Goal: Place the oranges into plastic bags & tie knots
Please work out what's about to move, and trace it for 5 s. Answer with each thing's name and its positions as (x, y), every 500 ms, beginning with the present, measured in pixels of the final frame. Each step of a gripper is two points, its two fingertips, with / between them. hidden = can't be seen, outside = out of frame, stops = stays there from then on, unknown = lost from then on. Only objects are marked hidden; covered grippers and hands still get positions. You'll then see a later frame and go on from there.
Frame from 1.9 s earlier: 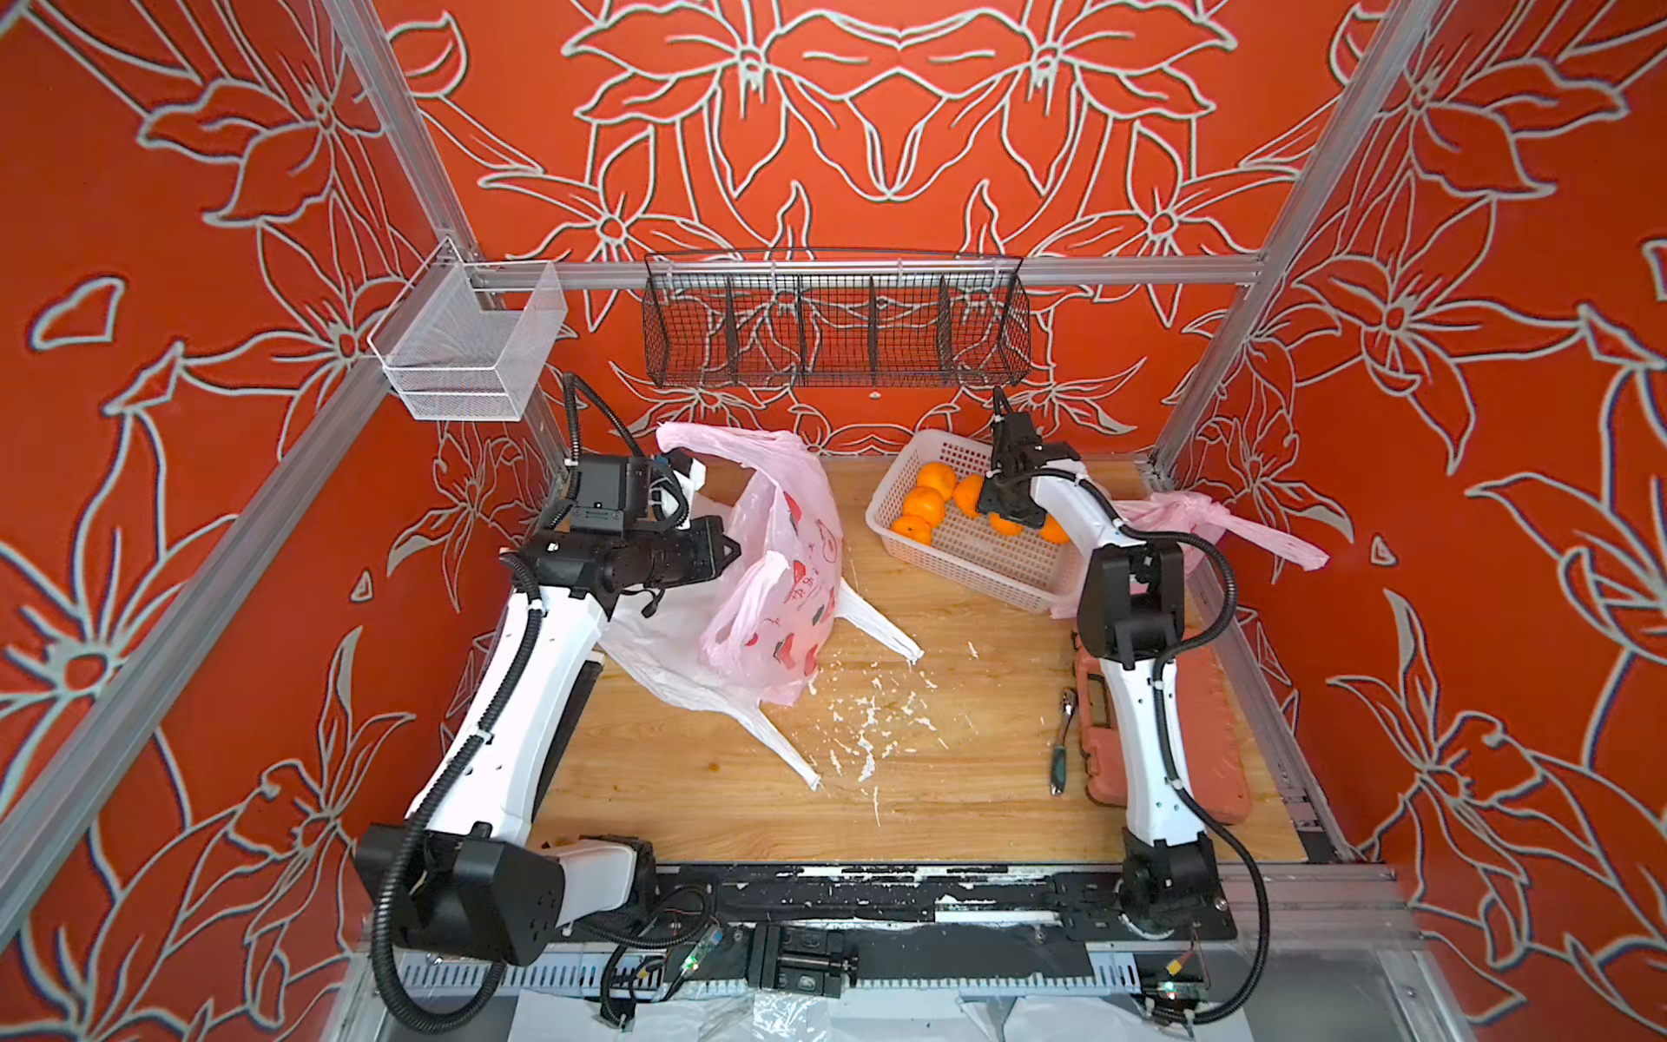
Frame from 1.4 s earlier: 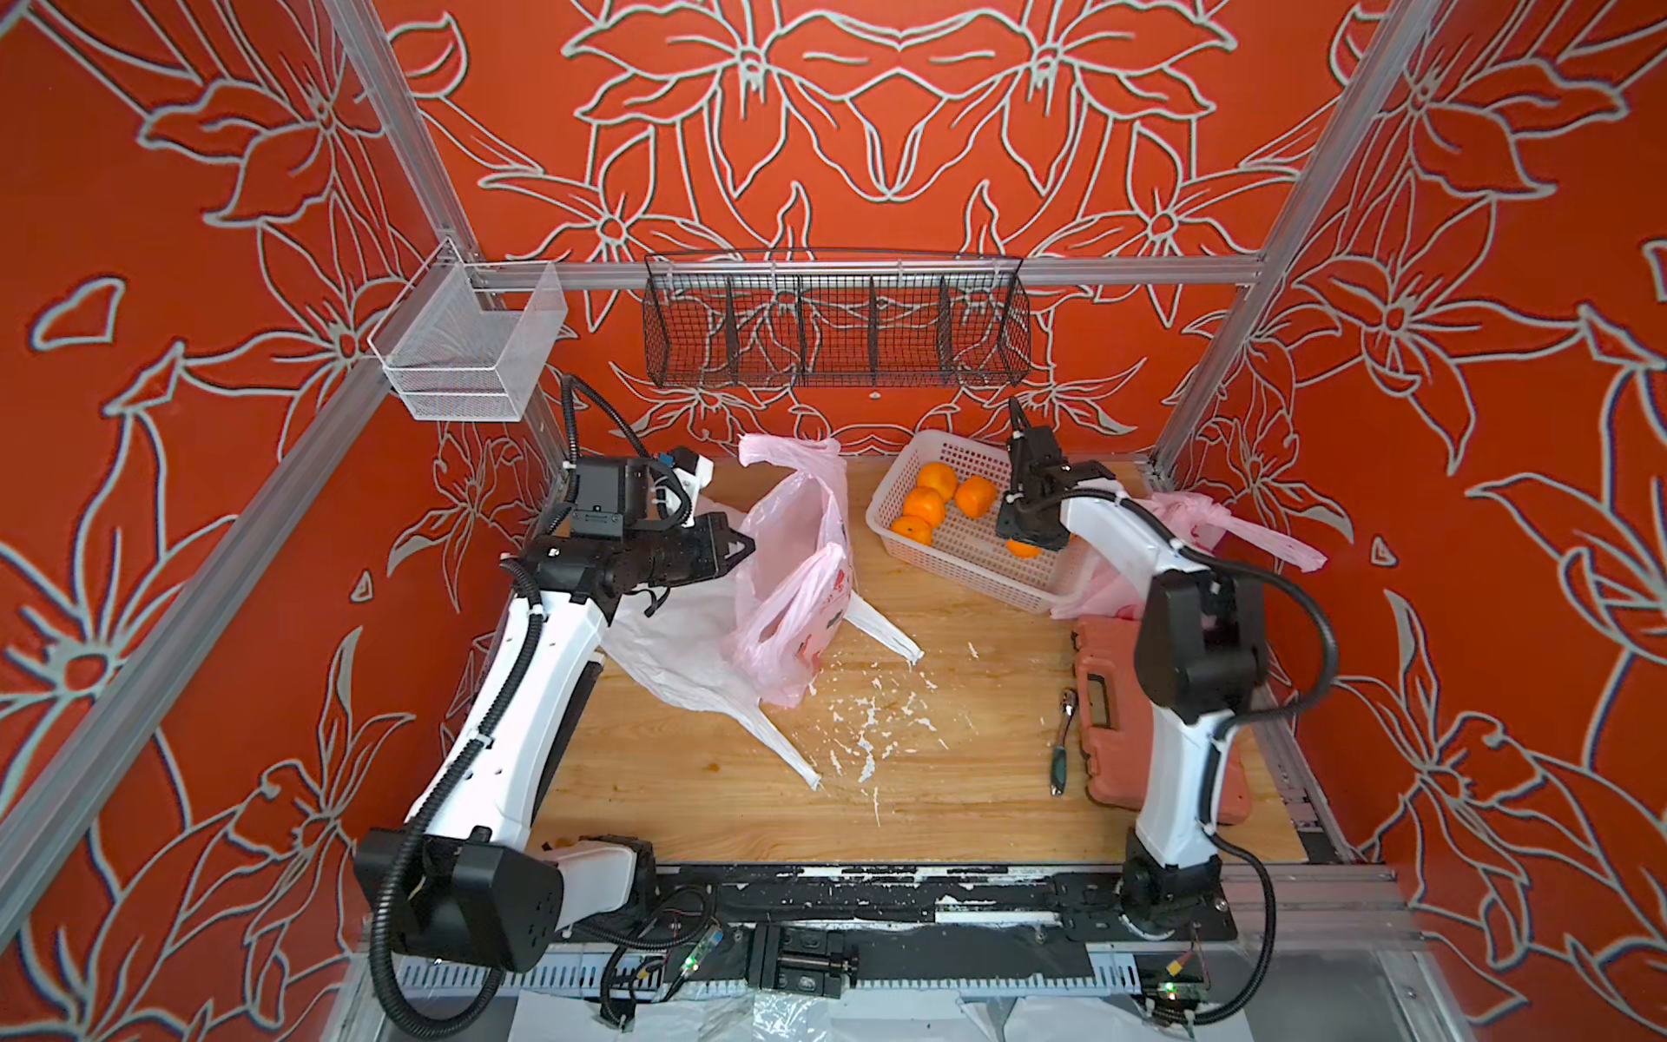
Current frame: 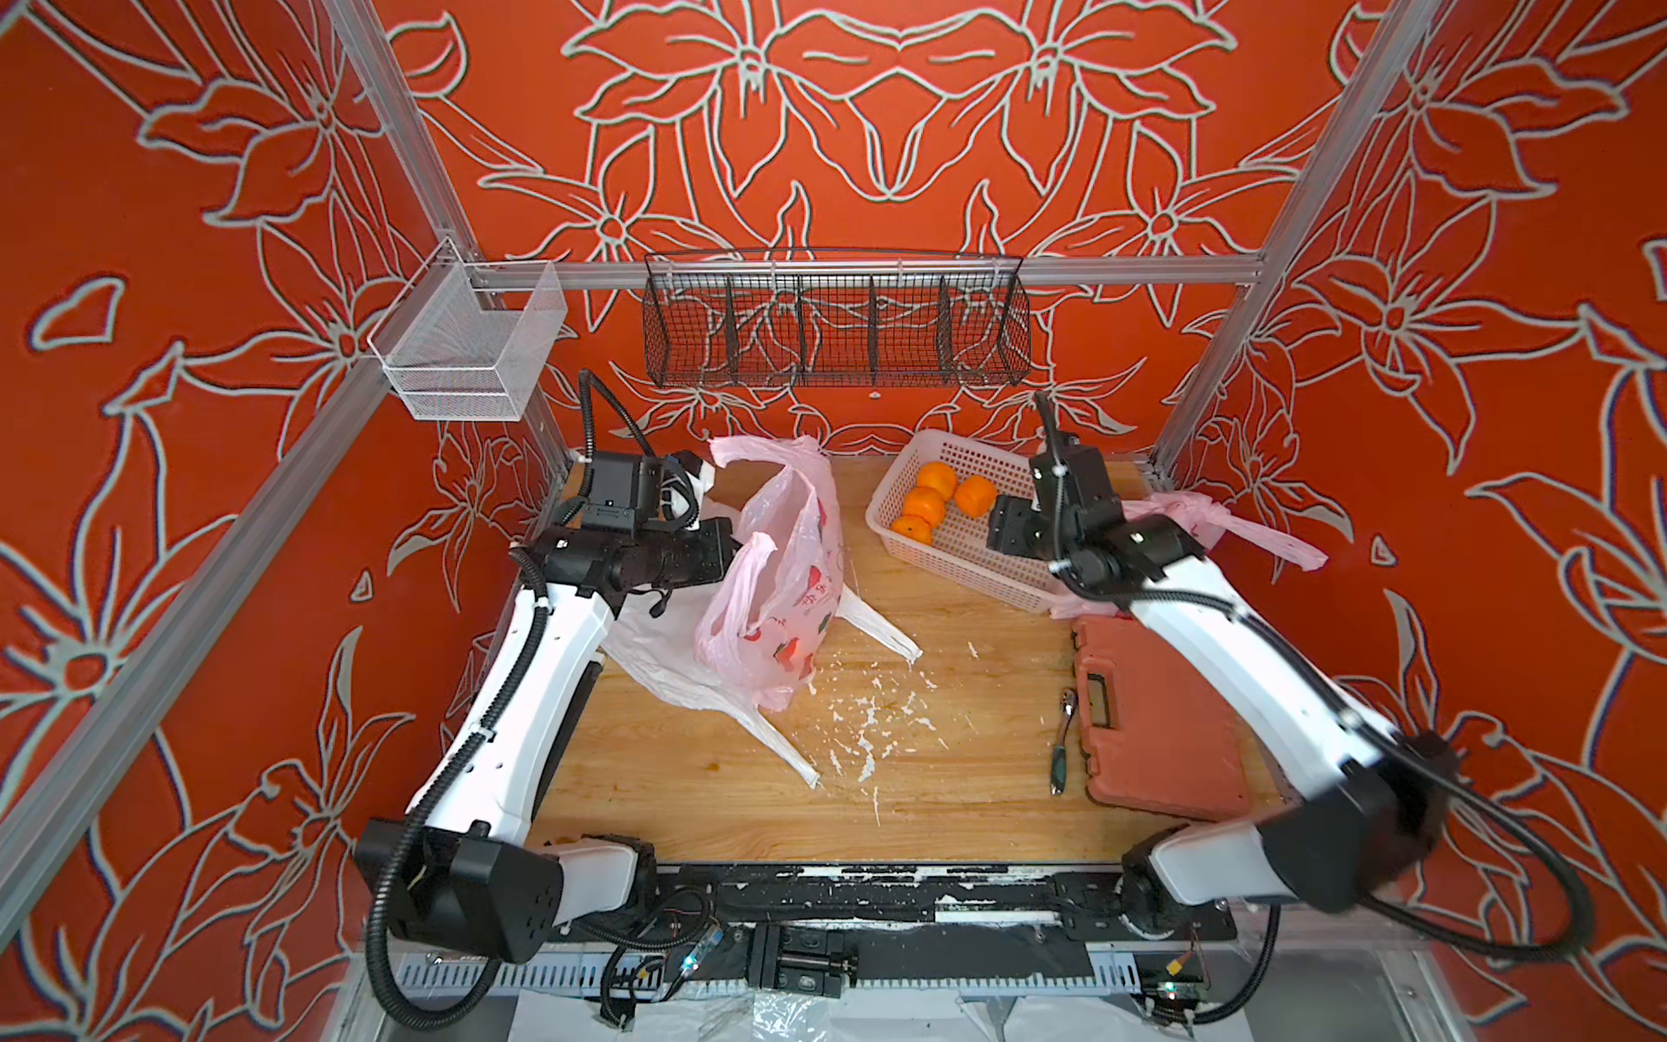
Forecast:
pink printed plastic bag: (776, 573) (776, 571) (776, 569) (778, 567) (789, 576) (800, 594) (800, 595) (798, 598) (795, 608) stops
orange: hidden hidden hidden (1054, 526) (1052, 521) (964, 539) (896, 594) (835, 640) (819, 662) (824, 683) (815, 667)
right gripper: (990, 537)/(1008, 550) (1007, 533)/(1032, 541) (1024, 529)/(1056, 532) (1033, 521)/(1069, 525) (1021, 513)/(1046, 530) (951, 529)/(974, 563) (888, 579)/(895, 615) (829, 612)/(830, 652) (832, 603)/(844, 643) (864, 628)/(857, 648) (831, 597)/(836, 607)

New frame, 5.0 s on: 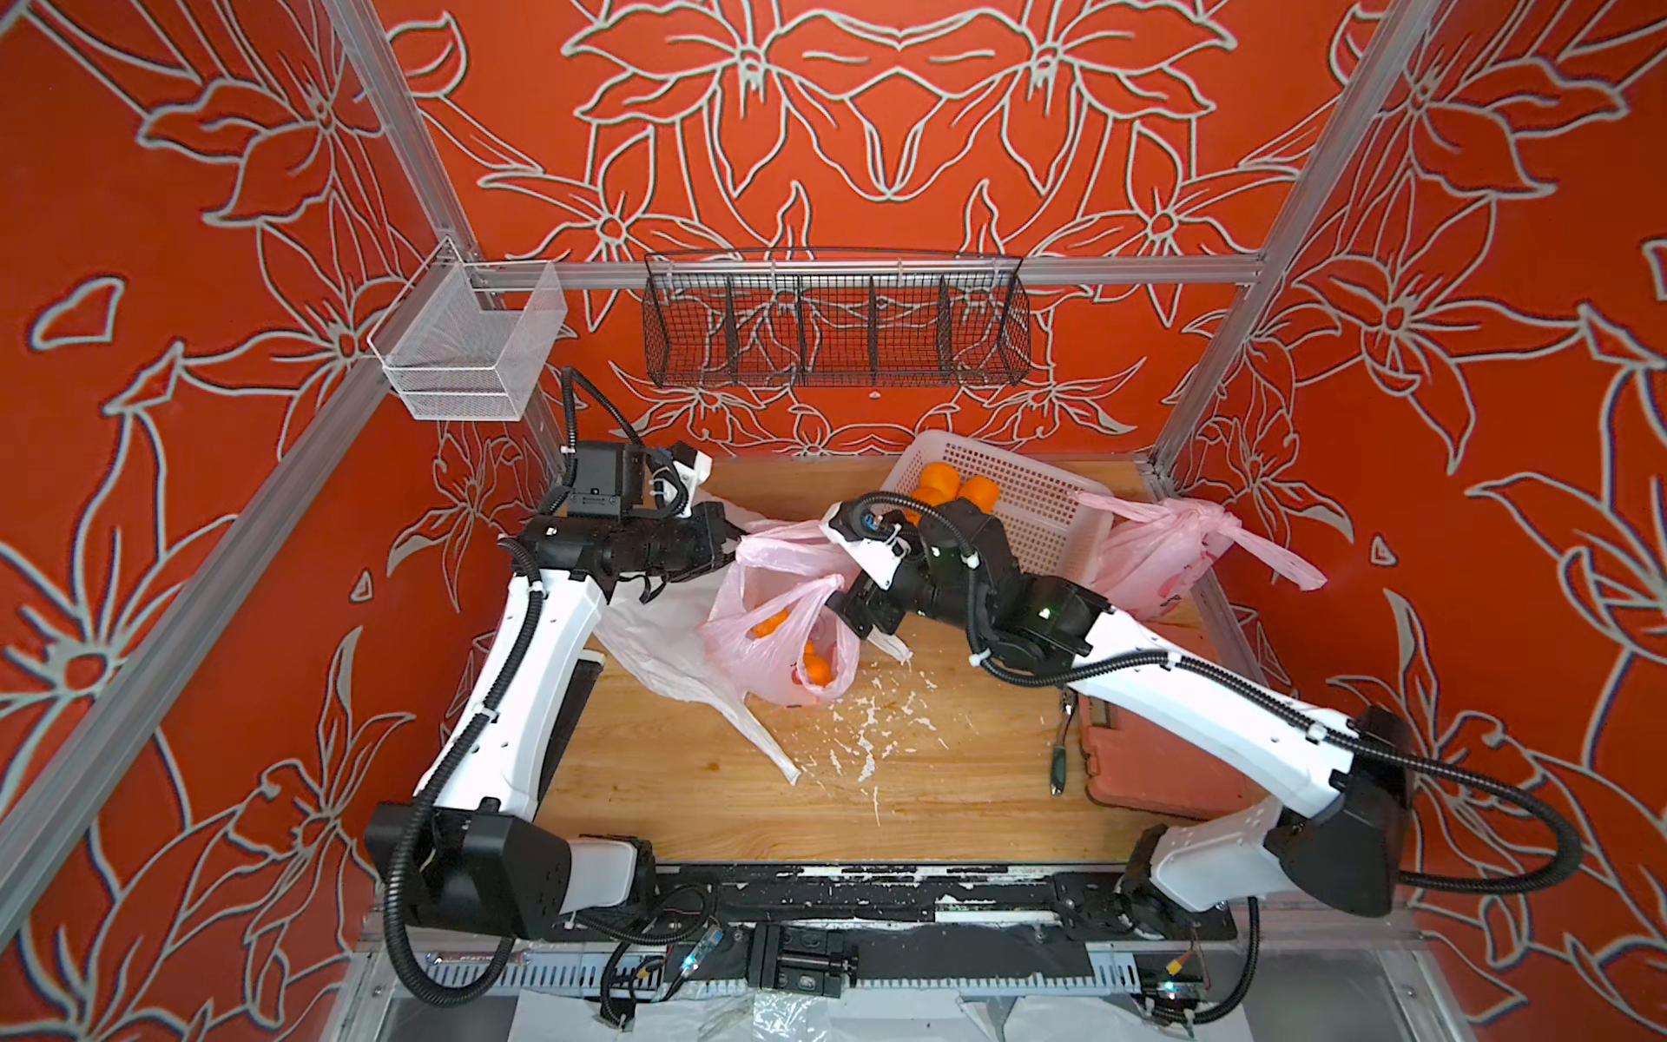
pink printed plastic bag: (784, 612) (799, 610) (829, 600) (848, 594) (860, 589) (925, 656) (911, 677) (899, 690) stops
orange: (815, 667) (813, 676) hidden hidden hidden (873, 727) stops
left gripper: (745, 537)/(745, 544) (758, 526)/(758, 536) (814, 594)/(821, 643) (871, 663)/(884, 725) (867, 677)/(870, 690) (849, 570)/(854, 578) (844, 564)/(867, 605) (843, 543)/(877, 600) (852, 504)/(882, 550) (877, 524)/(890, 559) (899, 544)/(899, 552)
right gripper: (831, 597)/(836, 607) (827, 536)/(832, 544) (841, 511)/(845, 519) (854, 501)/(856, 509) (867, 503)/(870, 511) (959, 547)/(961, 555) (926, 585)/(928, 592) (902, 610)/(905, 618) stops

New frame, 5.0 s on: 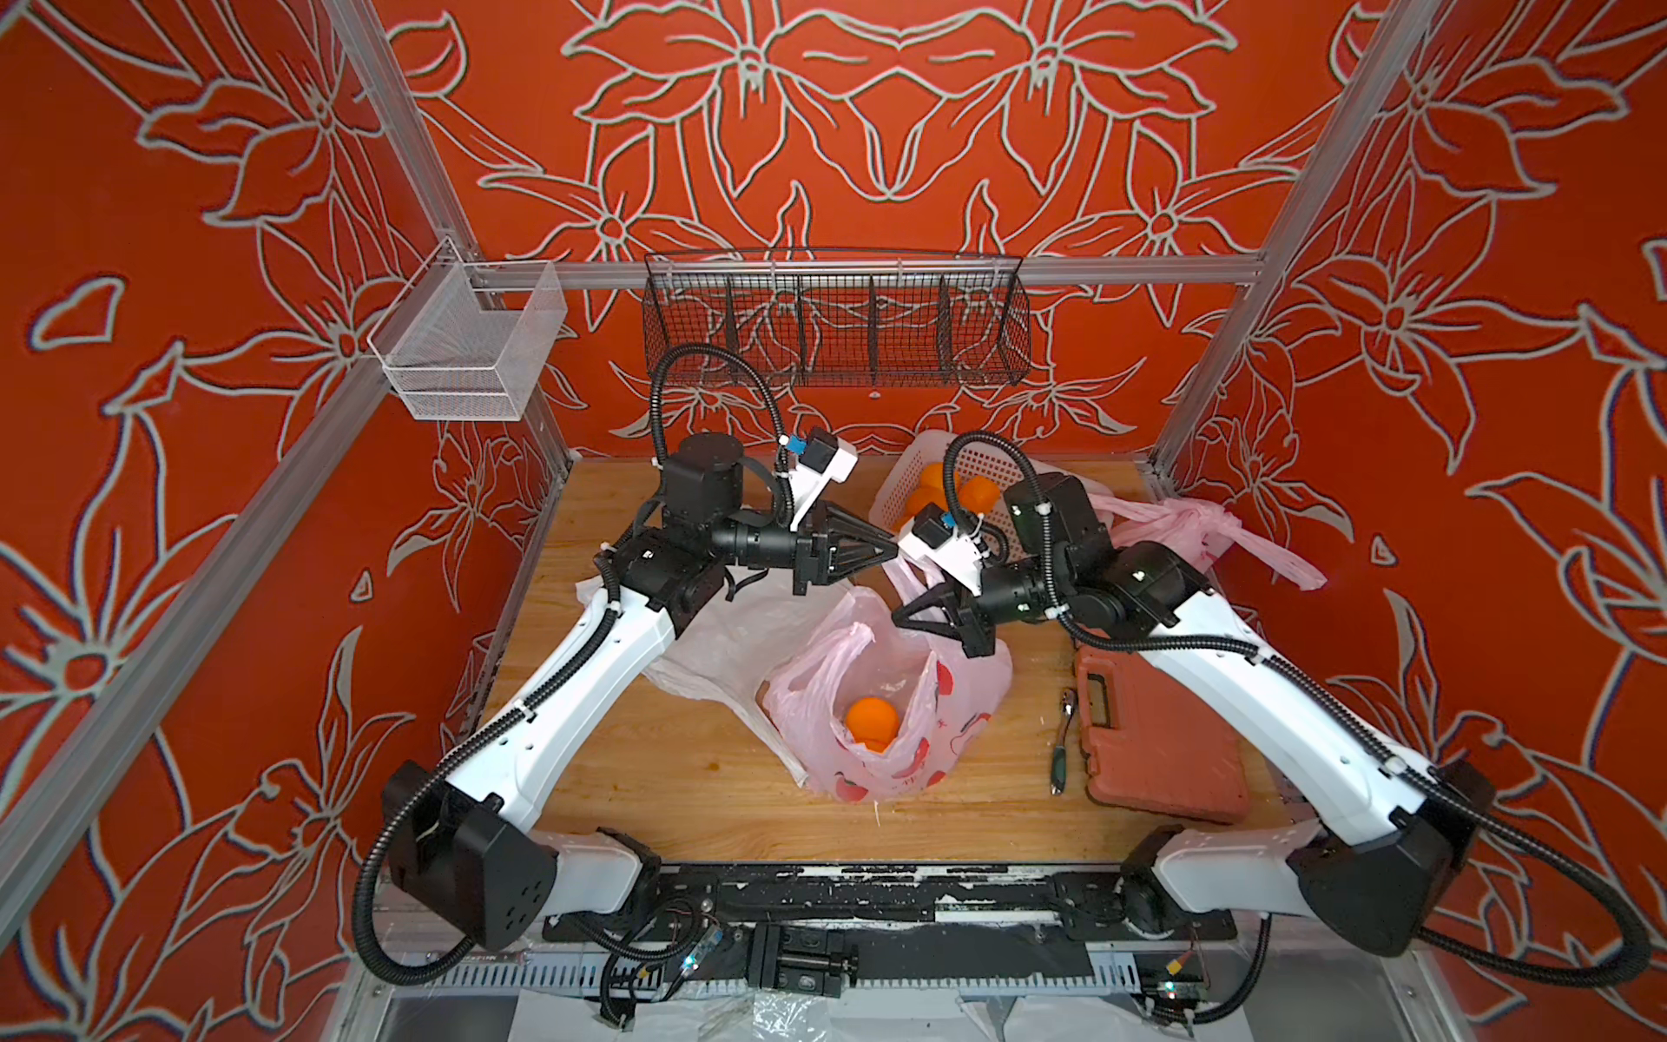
left gripper: (899, 544)/(899, 552) (896, 539)/(896, 547) (896, 539)/(896, 547) (877, 549)/(877, 556) (856, 562)/(873, 588) (853, 541)/(888, 588) (895, 525)/(916, 588) (913, 542)/(924, 607) (907, 553)/(917, 618) (903, 554)/(912, 624) (899, 555)/(907, 629)
right gripper: (893, 615)/(896, 623) (951, 573)/(930, 630) (878, 591)/(865, 654) (906, 599)/(904, 622) (912, 591)/(915, 599) (911, 584)/(913, 591) (923, 579)/(925, 587) (924, 576)/(926, 584) (918, 573)/(920, 581) stops

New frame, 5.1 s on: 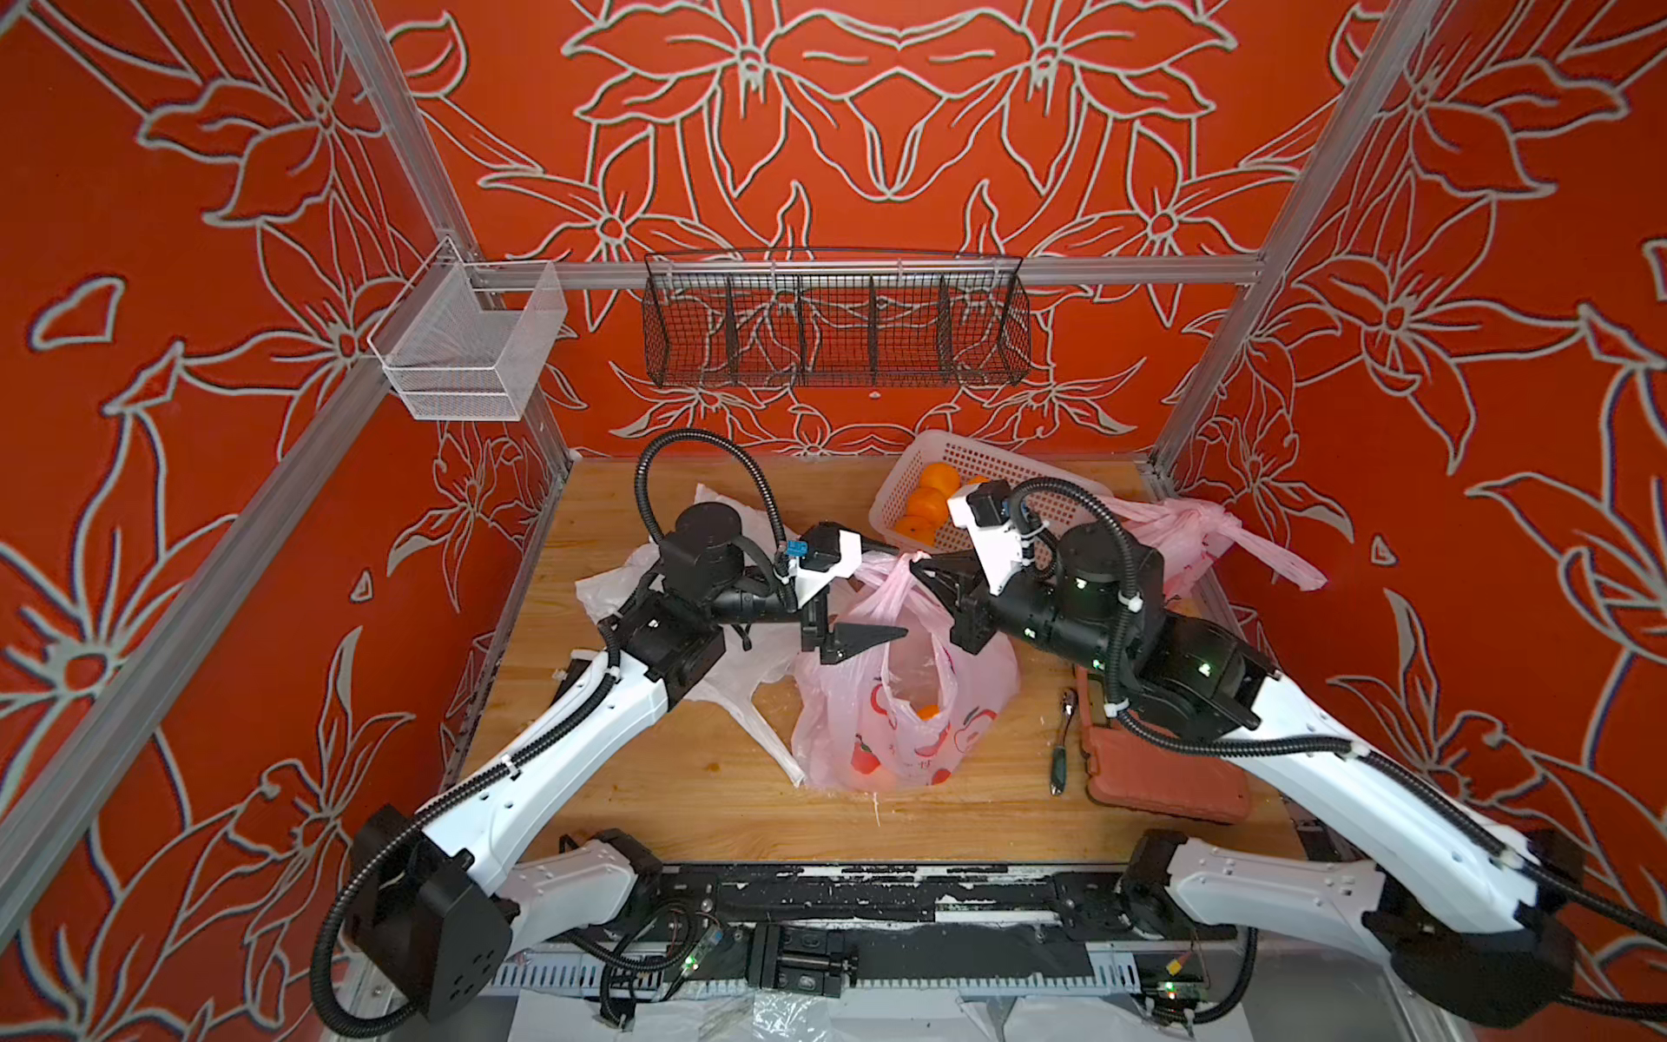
left gripper: (899, 555)/(906, 630) (894, 573)/(904, 612) (898, 589)/(900, 599) (895, 589)/(895, 597) stops
right gripper: (912, 563)/(914, 570) (914, 563)/(917, 570) (925, 559)/(918, 576) (954, 559)/(910, 614) (929, 578)/(891, 627) (893, 597)/(884, 612) (892, 602)/(888, 612) (911, 590)/(896, 618) (939, 579)/(907, 641) (934, 600)/(913, 663) (925, 607)/(916, 667)

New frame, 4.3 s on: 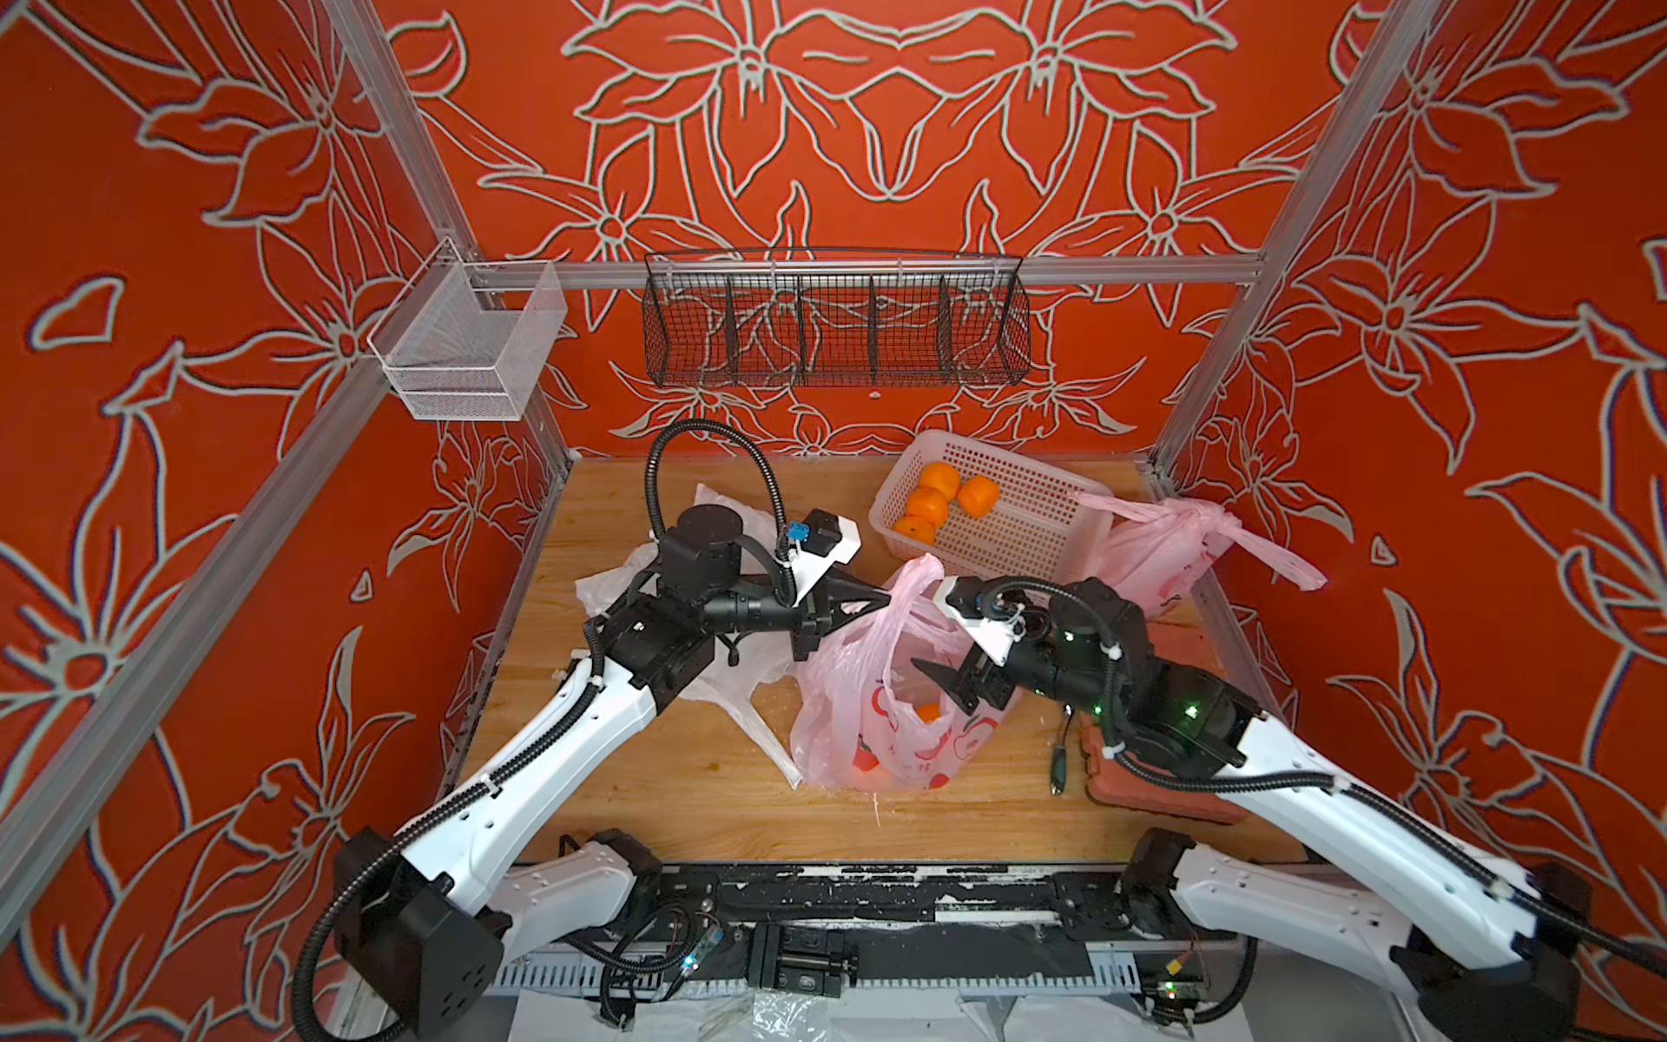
left gripper: (891, 594)/(891, 602) (888, 594)/(888, 602) (885, 594)/(885, 602) (879, 589)/(885, 611) (866, 567)/(891, 650) (871, 566)/(891, 655) (875, 569)/(891, 651) (878, 581)/(890, 645) (887, 611)/(887, 619) (878, 607)/(878, 615) (869, 606)/(869, 613)
right gripper: (938, 597)/(912, 662) (928, 604)/(914, 665) (919, 611)/(917, 669) (914, 616)/(921, 664) (920, 614)/(925, 630) (910, 624)/(912, 634) (889, 639)/(889, 649) (884, 640)/(882, 651) (891, 625)/(877, 652) (906, 571)/(873, 648) (878, 575)/(860, 617)

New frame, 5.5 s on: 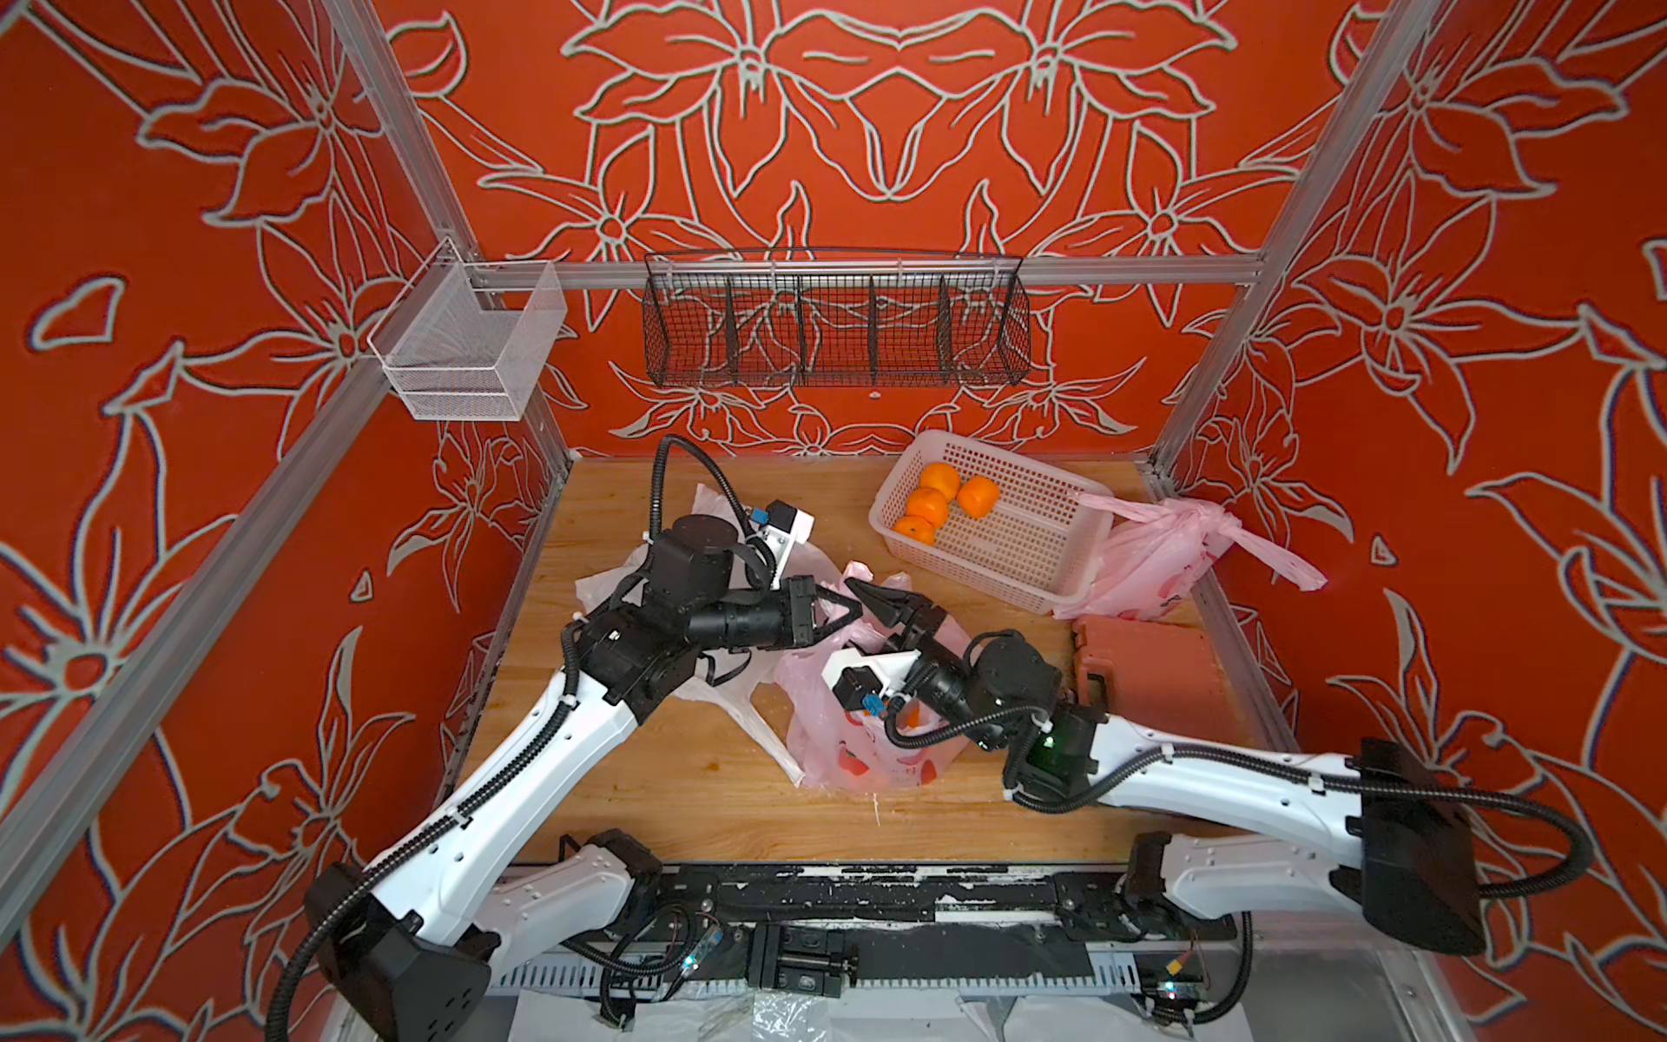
pink printed plastic bag: (878, 690) (875, 693) (873, 693) (873, 693) (880, 698) (887, 702) (900, 706) (914, 710) stops
orange: hidden hidden (870, 711) (875, 709) (892, 719) (908, 730) (904, 720) (895, 704) (898, 706) (894, 719) (893, 723)
left gripper: (860, 604)/(860, 612) (852, 612)/(852, 620) (854, 617)/(854, 625) (849, 620)/(849, 628) (874, 674)/(882, 699) (899, 729)/(915, 770) (893, 706)/(910, 739) (880, 665)/(894, 683) (879, 671)/(894, 683) (880, 700)/(891, 711) (879, 702)/(890, 712)
right gripper: (849, 578)/(847, 586) (839, 591)/(833, 599) (844, 597)/(839, 604) (857, 597)/(849, 615) (869, 604)/(868, 621) (881, 611)/(887, 627) (889, 625)/(893, 638) (897, 640)/(895, 651) (901, 660)/(896, 669) (897, 684)/(892, 693) (896, 688)/(891, 698)

